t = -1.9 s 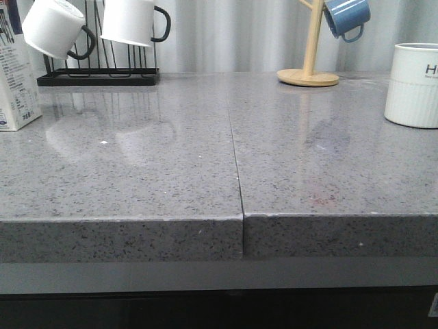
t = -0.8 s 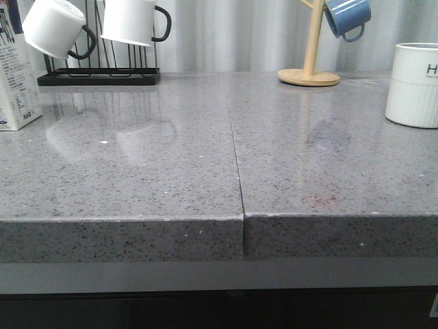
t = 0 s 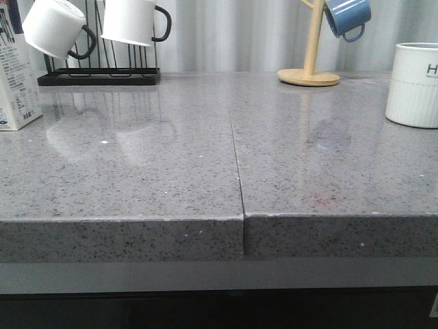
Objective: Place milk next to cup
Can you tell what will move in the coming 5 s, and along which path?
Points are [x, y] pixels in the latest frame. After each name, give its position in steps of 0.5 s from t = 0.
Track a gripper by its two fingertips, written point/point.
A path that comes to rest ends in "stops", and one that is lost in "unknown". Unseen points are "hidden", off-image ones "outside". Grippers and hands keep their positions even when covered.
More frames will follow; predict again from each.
white HOME mug: [422, 86] [422, 86] [423, 81] [425, 77] [426, 73] [364, 78] [302, 82] [262, 87] stops
robot's right gripper: outside outside outside outside outside [371, 46]/[373, 46] [302, 67]/[304, 67] [302, 83]/[304, 83] [292, 82]/[314, 83] [305, 68]/[330, 70] [367, 47]/[396, 49]

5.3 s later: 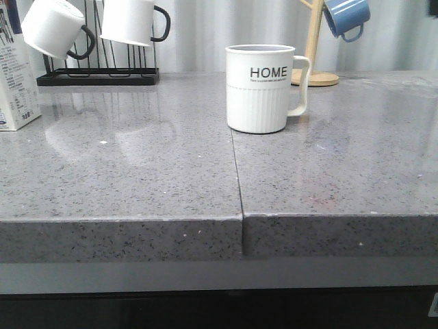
robot's left gripper: outside outside outside outside outside outside outside outside outside/[10, 60] outside/[50, 55] [16, 54]/[48, 51]

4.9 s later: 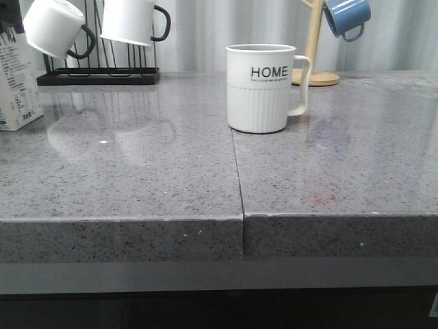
blue and white milk carton: [8, 67] [9, 65] [71, 57] [147, 48] [158, 52] [167, 58] [172, 63] stops
robot's left gripper: [12, 55]/[53, 51] [14, 45]/[42, 43] [92, 12]/[117, 9] [185, 22]/[210, 15] [186, 22]/[212, 14] [203, 43]/[228, 37] [195, 34]/[244, 23] [179, 42]/[238, 30] outside outside outside

